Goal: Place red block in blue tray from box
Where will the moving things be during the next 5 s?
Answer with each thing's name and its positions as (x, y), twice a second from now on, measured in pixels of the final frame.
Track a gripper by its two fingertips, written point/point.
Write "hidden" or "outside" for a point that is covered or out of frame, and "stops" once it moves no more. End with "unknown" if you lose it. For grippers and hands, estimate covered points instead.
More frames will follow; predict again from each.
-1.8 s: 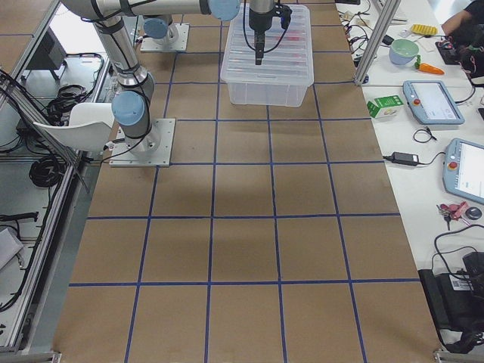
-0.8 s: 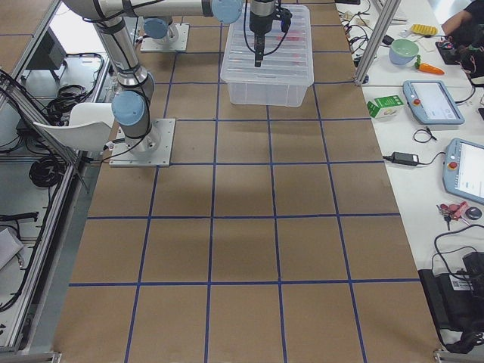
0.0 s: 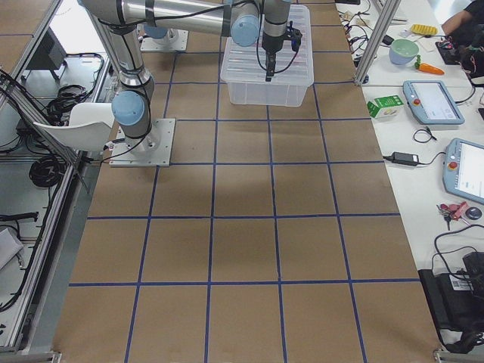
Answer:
clear plastic box lid: (268, 43) (268, 43) (268, 44) (268, 46) (268, 47) (269, 52) (269, 57) (270, 61) stops
robot's right gripper: (267, 65)/(267, 80) (274, 74)/(275, 89) (277, 77)/(278, 93) (278, 81)/(279, 96) (280, 85)/(281, 100) (281, 90)/(282, 106) (282, 94)/(284, 110) (283, 101)/(285, 117) (283, 104)/(286, 120) (282, 108)/(286, 123) (282, 110)/(285, 125)

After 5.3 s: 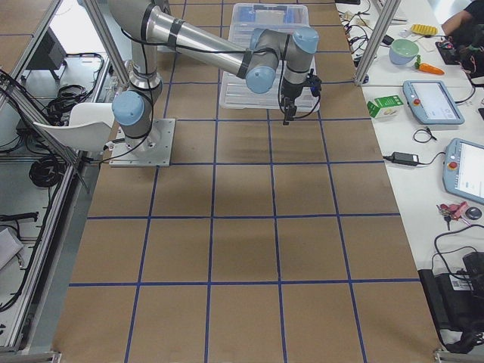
robot's left gripper: outside outside outside outside/(262, 7) (258, 9)/(259, 19) (258, 14)/(260, 24) (258, 18)/(260, 27) (257, 21)/(259, 30) (256, 24)/(259, 33) (255, 26)/(258, 34) (254, 28)/(257, 37)
robot's right gripper: (283, 108)/(286, 124) (285, 94)/(288, 111) (281, 79)/(284, 95) (276, 81)/(278, 97) (273, 95)/(275, 111) (274, 102)/(276, 118) (274, 103)/(276, 119) (274, 105)/(276, 121) (274, 106)/(276, 123) (275, 110)/(277, 127) (276, 111)/(277, 128)

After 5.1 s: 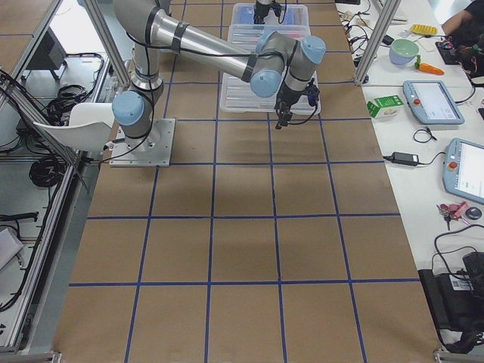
clear plastic box lid: (270, 69) (270, 69) (270, 70) (270, 70) (270, 70) (270, 70) (270, 70) (270, 70) (270, 68) (270, 63) (269, 57)
robot's left gripper: (254, 29)/(257, 37) (253, 30)/(255, 39) (252, 33)/(254, 41) (252, 37)/(254, 44) (252, 39)/(254, 42) (256, 31)/(257, 34) (263, 7)/(264, 10) outside outside (267, 3)/(267, 5) (266, 9)/(266, 11)
robot's right gripper: (276, 111)/(278, 128) (276, 113)/(278, 129) (277, 108)/(279, 125) (278, 94)/(279, 110) (277, 86)/(277, 102) (274, 90)/(273, 106) (270, 99)/(269, 115) (272, 117)/(271, 133) (271, 117)/(270, 134) (271, 112)/(270, 128) (270, 102)/(272, 118)

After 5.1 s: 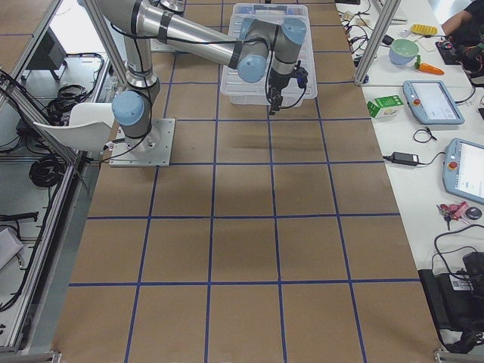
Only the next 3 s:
clear plastic box lid: (269, 55) (269, 51) (269, 46) stops
robot's left gripper: (265, 9)/(265, 12) (267, 3)/(266, 9) outside outside outside outside outside
robot's right gripper: (269, 99)/(272, 115) (268, 90)/(270, 105) (267, 86)/(269, 100) (267, 83)/(268, 98) (270, 74)/(271, 89) (260, 54)/(261, 69) (254, 50)/(255, 66)

